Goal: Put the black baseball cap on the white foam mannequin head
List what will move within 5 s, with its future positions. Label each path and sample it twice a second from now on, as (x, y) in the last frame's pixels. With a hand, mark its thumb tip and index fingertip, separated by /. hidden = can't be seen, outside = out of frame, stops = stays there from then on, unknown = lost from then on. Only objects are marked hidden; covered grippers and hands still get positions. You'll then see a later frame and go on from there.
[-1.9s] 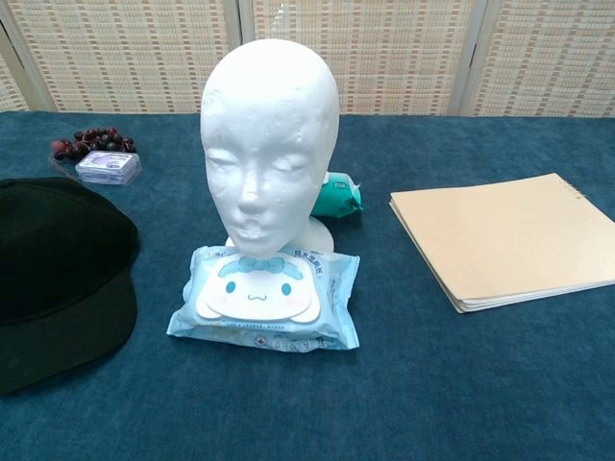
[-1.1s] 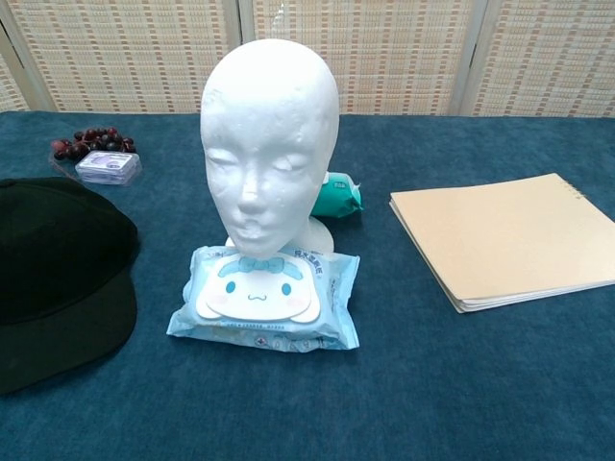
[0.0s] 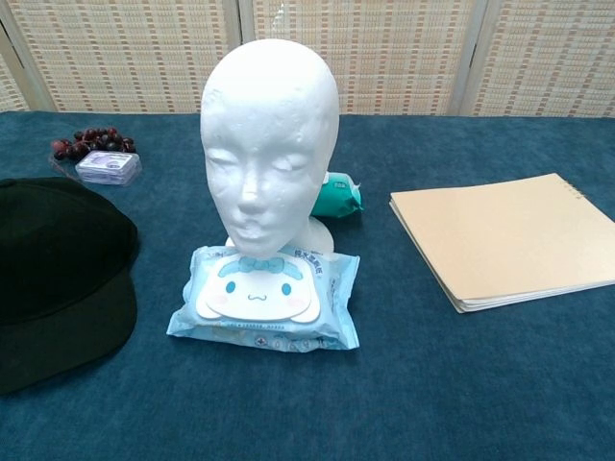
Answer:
black baseball cap: (46, 277) (46, 277) (43, 273) (33, 255) (25, 236) stops
five-fingered robot hand: outside (0, 370)/(1, 302) (0, 360)/(8, 290) (0, 348)/(3, 279) outside outside outside (0, 337)/(8, 275) (0, 339)/(16, 279) (5, 342)/(22, 285) (5, 338)/(16, 285)

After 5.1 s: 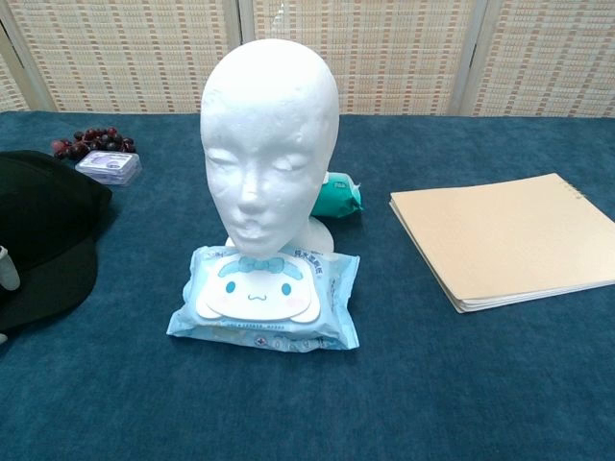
black baseball cap: (23, 232) (18, 226) (13, 219) (13, 221) (13, 221) (13, 221) (13, 220) (12, 213) (11, 202) (10, 196) (10, 188)

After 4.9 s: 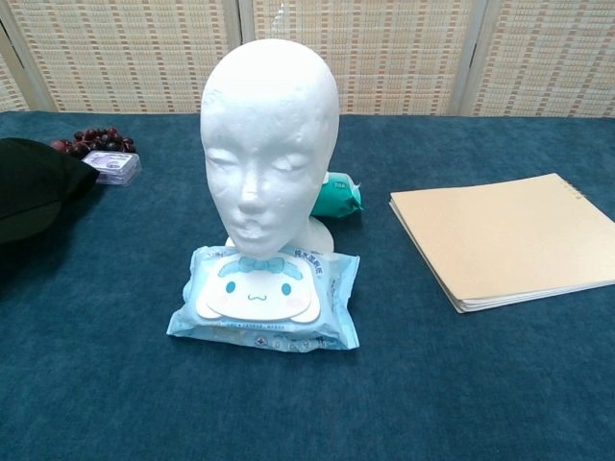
black baseball cap: (10, 189) (10, 186) (10, 182) (10, 179) (10, 170) (10, 157) (10, 134) (16, 101) (29, 61) (48, 29) (81, 5)

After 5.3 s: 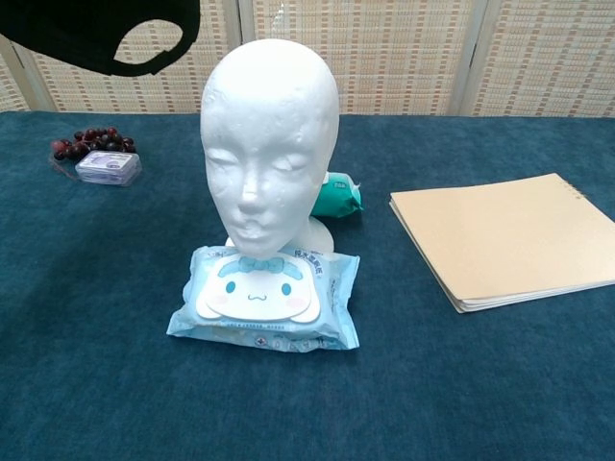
black baseball cap: (98, 0) (156, 0) (212, 0) (242, 2) (253, 11) (252, 21) (250, 31) (250, 43) (240, 61) (223, 64) (222, 69)
five-fingered robot hand: outside outside outside outside outside (176, 0)/(179, 0) (172, 11)/(176, 4) (179, 38)/(183, 15) (161, 78)/(165, 59) (127, 83)/(130, 64) (110, 78)/(121, 53)

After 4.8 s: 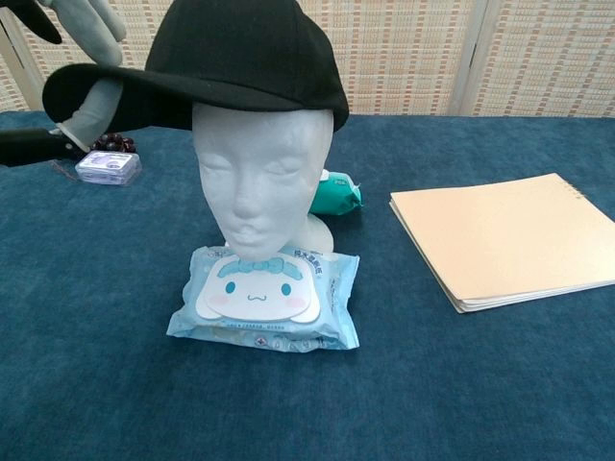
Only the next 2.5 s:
black baseball cap: (215, 64) (228, 80) (234, 95) stops
five-fingered robot hand: (112, 82)/(114, 63) (101, 79)/(117, 40) (76, 85)/(93, 32) (39, 95)/(57, 41) outside outside

